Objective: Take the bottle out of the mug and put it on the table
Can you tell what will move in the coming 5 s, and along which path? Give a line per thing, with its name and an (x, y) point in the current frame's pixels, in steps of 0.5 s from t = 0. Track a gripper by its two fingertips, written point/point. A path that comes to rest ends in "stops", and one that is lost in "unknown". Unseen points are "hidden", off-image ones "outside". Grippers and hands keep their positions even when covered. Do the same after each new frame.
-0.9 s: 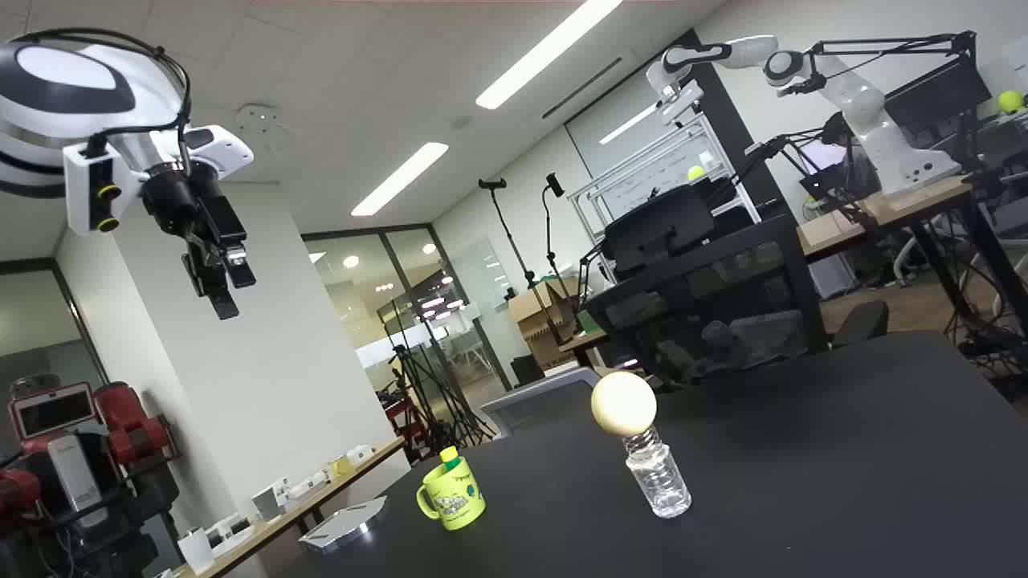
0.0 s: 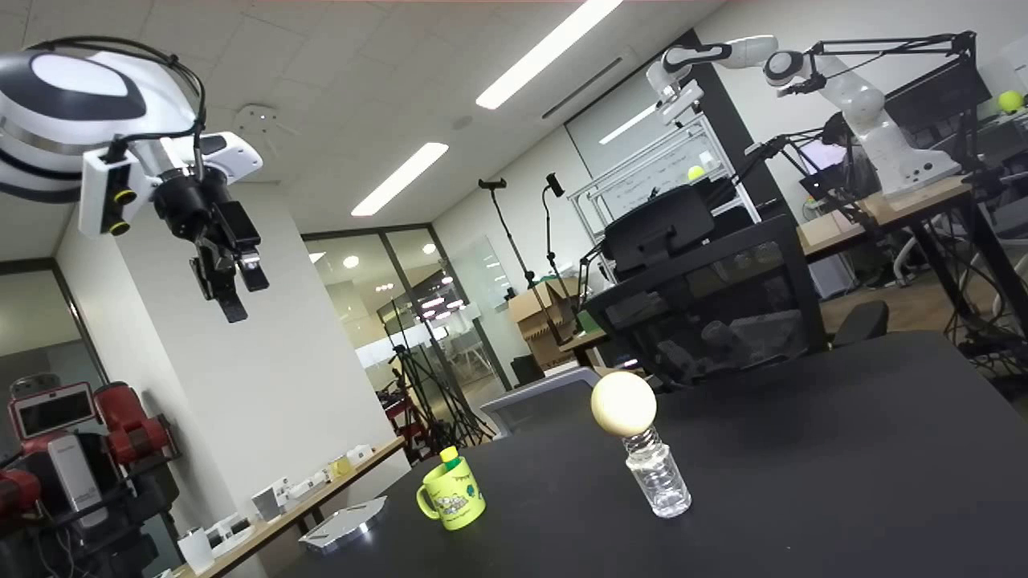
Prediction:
green and yellow bottle: (461, 483) (461, 483) (461, 483) (461, 483) (461, 483) (463, 483) (461, 468) (438, 408) (448, 349) (506, 324) (574, 317)
gripper: (260, 289)/(241, 318) (363, 332)/(333, 352) (419, 370)/(386, 383) (437, 410)/(405, 419) (456, 439)/(425, 449) (465, 459)/(445, 466) (456, 454)/(446, 458) (429, 392)/(419, 397) (431, 321)/(422, 329) (492, 295)/(483, 303) (556, 287)/(546, 294)

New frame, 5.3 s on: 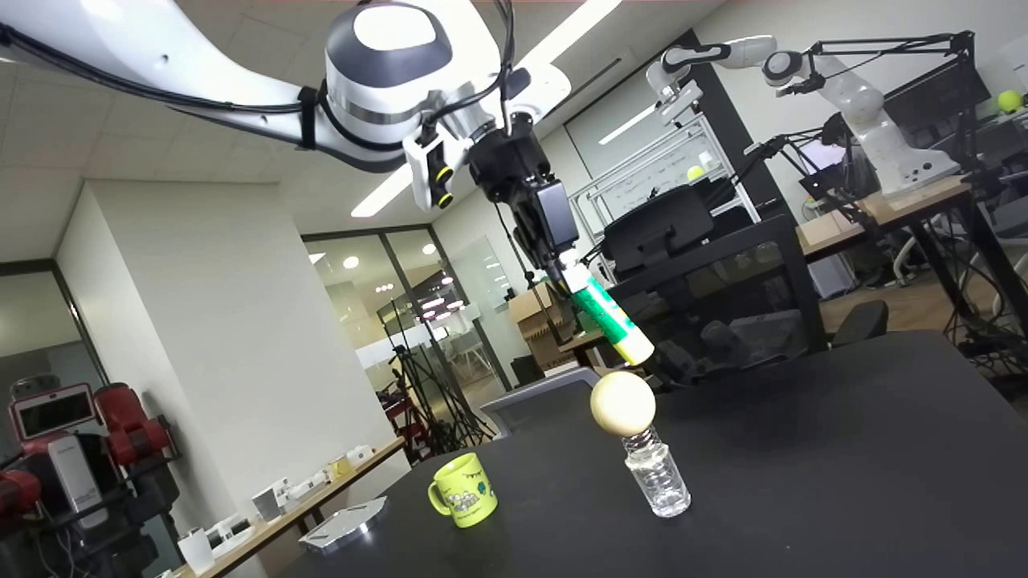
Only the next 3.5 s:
green and yellow bottle: (606, 313) (618, 333) (639, 337) (662, 340) (684, 370) (715, 398) (735, 423) (747, 446)
gripper: (581, 290)/(572, 296) (595, 313)/(586, 317) (608, 320)/(598, 324) (645, 319)/(633, 323) (666, 353)/(653, 351) (706, 378)/(691, 374) (723, 402)/(707, 398) (735, 425)/(718, 420)

